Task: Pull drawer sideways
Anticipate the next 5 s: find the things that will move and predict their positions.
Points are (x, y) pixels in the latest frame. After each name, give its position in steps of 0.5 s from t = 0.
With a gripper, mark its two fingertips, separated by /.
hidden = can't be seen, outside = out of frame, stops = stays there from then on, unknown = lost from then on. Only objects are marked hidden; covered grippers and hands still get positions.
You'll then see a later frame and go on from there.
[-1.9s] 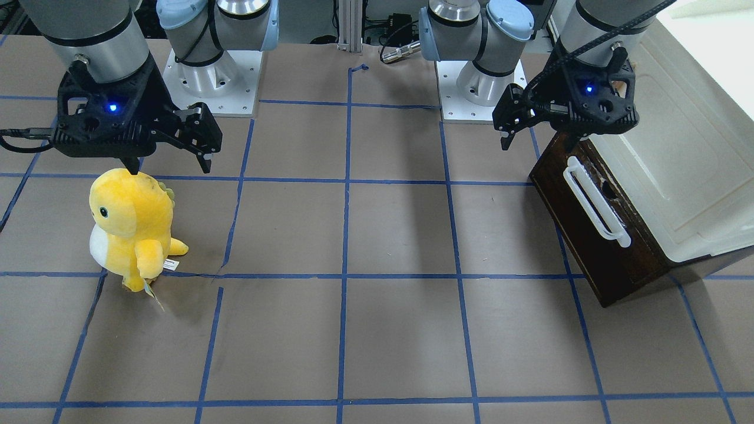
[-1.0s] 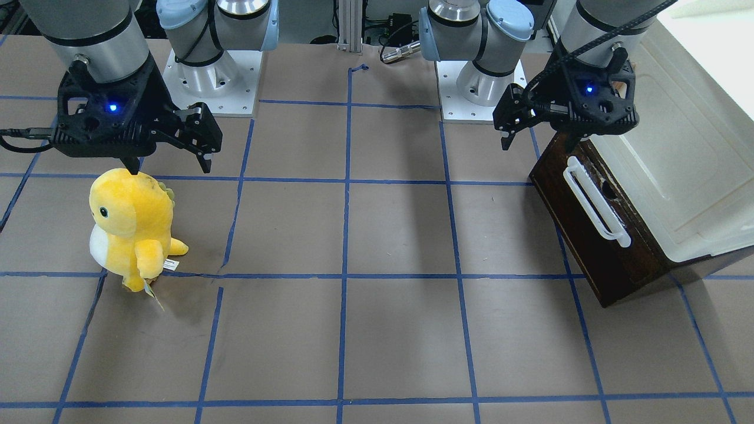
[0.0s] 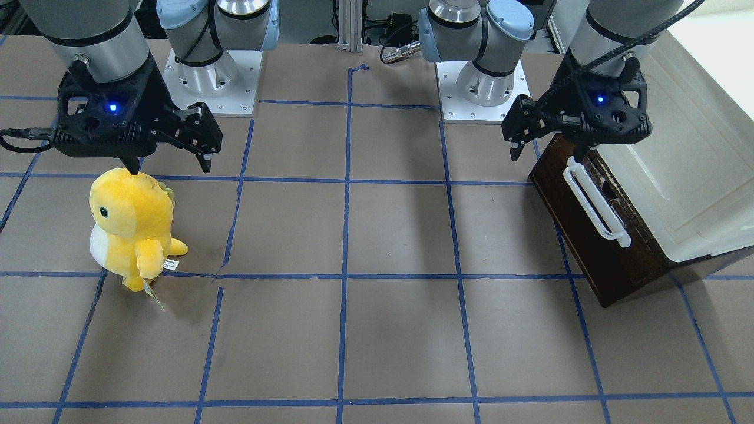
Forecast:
robot's left gripper: (572, 159)/(515, 159) (566, 189)/(511, 190) (573, 206)/(526, 221) (578, 217)/(534, 238) (585, 216)/(544, 241) (591, 205)/(553, 233) (589, 206)/(557, 232) (596, 207)/(566, 230) (596, 208)/(569, 228) stops

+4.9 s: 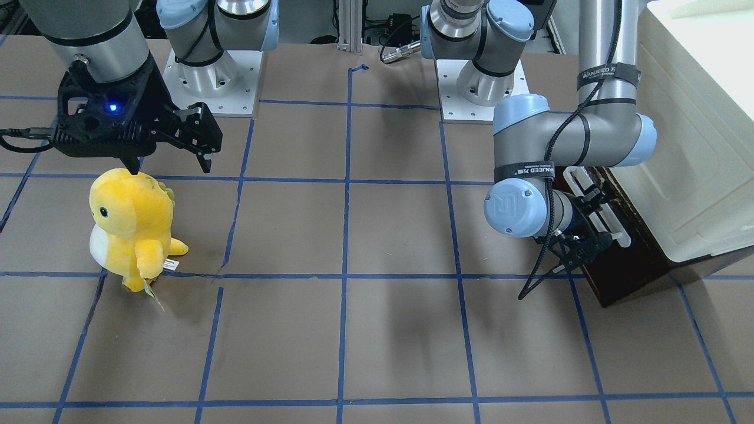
robot's left gripper: (596, 205)/(569, 225) (592, 205)/(572, 219) (595, 201)/(571, 218) (600, 199)/(576, 216) (597, 202)/(578, 216) (596, 201)/(581, 212) (594, 202)/(583, 209) (592, 203)/(585, 208) (590, 204)/(583, 209) (586, 205)/(579, 209) (581, 206)/(574, 211)

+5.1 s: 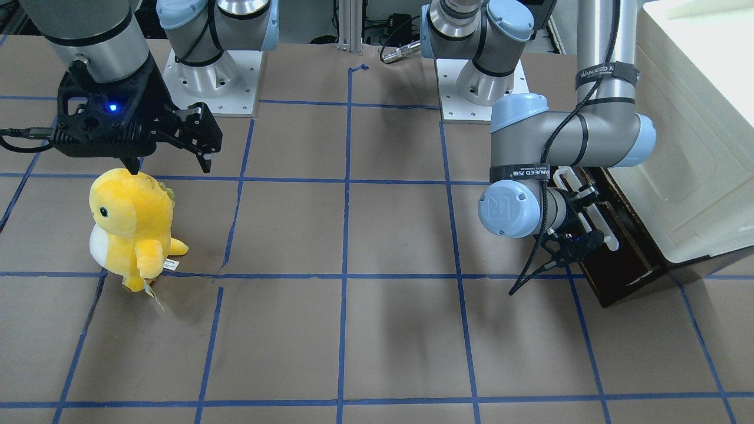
dark wooden drawer with white handle: (643, 203) (642, 203) (641, 203) (640, 203) (638, 204) (637, 204) (632, 205) (626, 207) (621, 208) (617, 209) (615, 210)
robot's left gripper: (581, 206)/(574, 211) (581, 207)/(574, 211) (576, 207)/(569, 212) (573, 208)/(566, 213) (577, 207)/(570, 211) (576, 206)/(569, 210) (570, 207)/(563, 211) (564, 208)/(557, 212) (561, 208)/(553, 212) (554, 208)/(547, 212) (552, 209)/(545, 214)

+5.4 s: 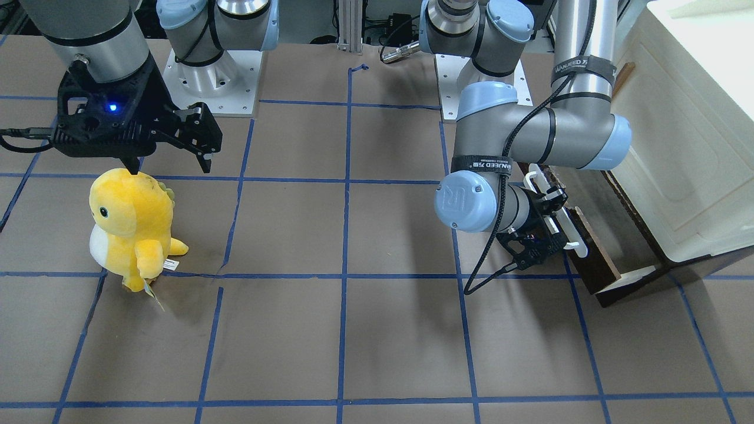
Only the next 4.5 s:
dark wooden drawer with white handle: (614, 210) (607, 211) (601, 213) (596, 214) (590, 216) stops
robot's left gripper: (551, 211)/(544, 216) (543, 214)/(536, 218) (539, 215)/(532, 219) (531, 218)/(524, 222) (524, 218)/(513, 225) (528, 201)/(483, 224) (508, 189)/(453, 204) (544, 178)/(485, 187) (572, 162)/(514, 166) (564, 153)/(507, 156)

